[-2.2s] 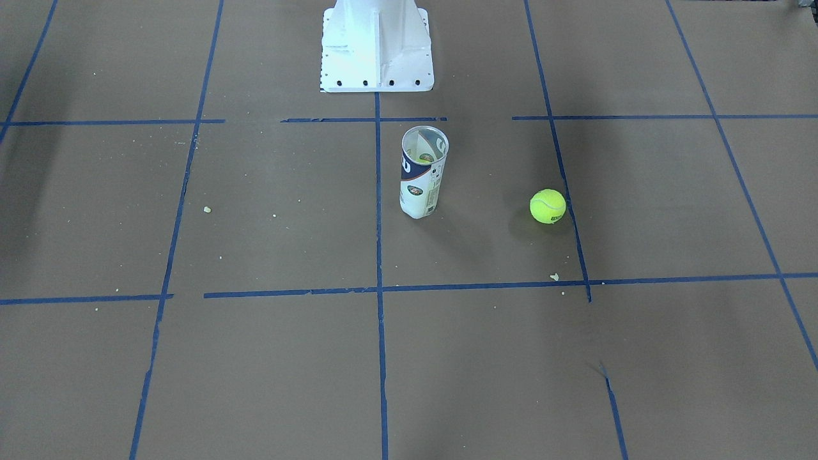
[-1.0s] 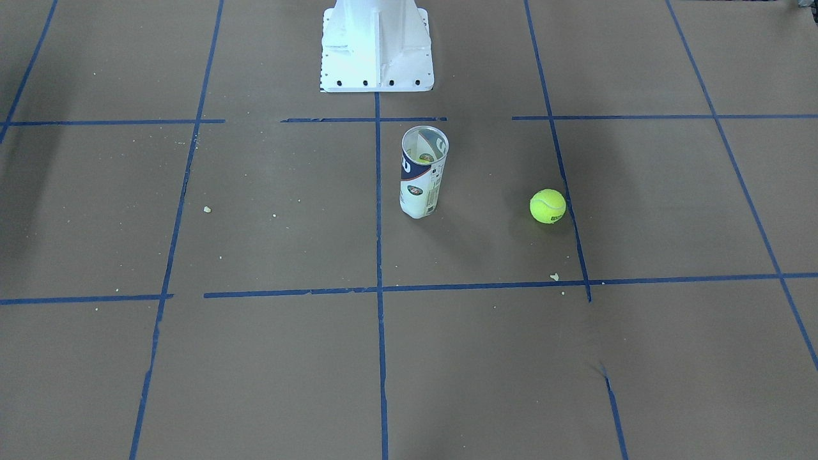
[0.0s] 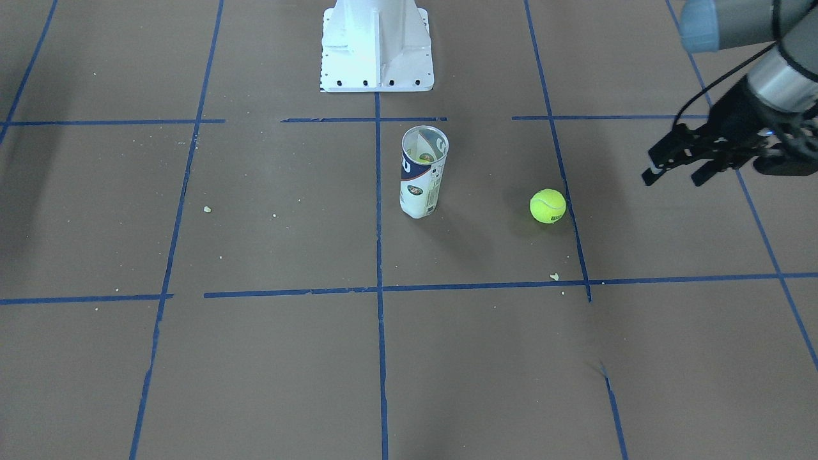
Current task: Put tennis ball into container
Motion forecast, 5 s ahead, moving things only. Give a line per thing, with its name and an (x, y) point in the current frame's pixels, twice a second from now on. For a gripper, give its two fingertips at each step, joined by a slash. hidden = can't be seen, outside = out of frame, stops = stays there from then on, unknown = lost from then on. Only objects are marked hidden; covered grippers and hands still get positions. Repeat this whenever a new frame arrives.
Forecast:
yellow tennis ball: (547, 206) (547, 206) (547, 206) (547, 206) (547, 206) (548, 206) (551, 196) (556, 175) (561, 154) (534, 140) (492, 127)
robot's left gripper: (700, 185)/(653, 185) (603, 194)/(557, 197) (593, 203)/(549, 208) (582, 206)/(541, 210) (575, 205)/(534, 209) (571, 206)/(531, 210) (559, 204)/(531, 206) (572, 190)/(541, 193) (581, 166)/(546, 171) (543, 136)/(508, 142) (500, 123)/(465, 130)

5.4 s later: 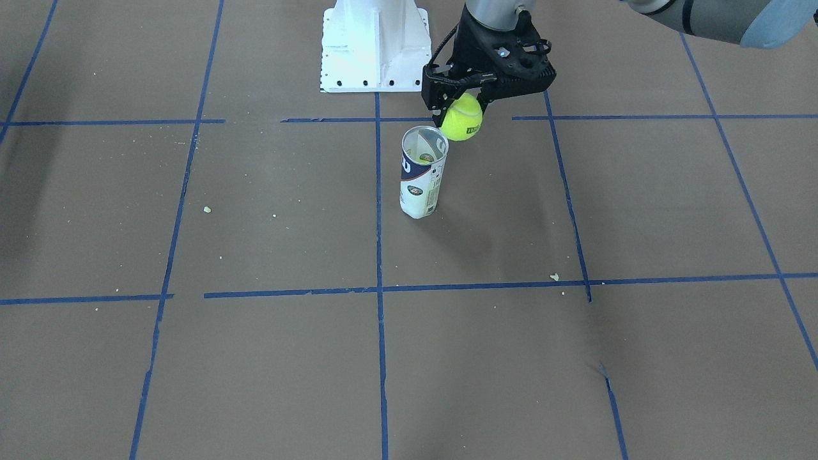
yellow tennis ball: (460, 118) (435, 124) (430, 134) (427, 143) (425, 153) stops
robot's left gripper: (474, 126)/(439, 133) (447, 135)/(412, 145) (443, 135)/(409, 144) (445, 136)/(410, 146) (452, 131)/(405, 143) (486, 129)/(435, 137) (648, 170)/(589, 169) outside/(817, 177) outside outside outside

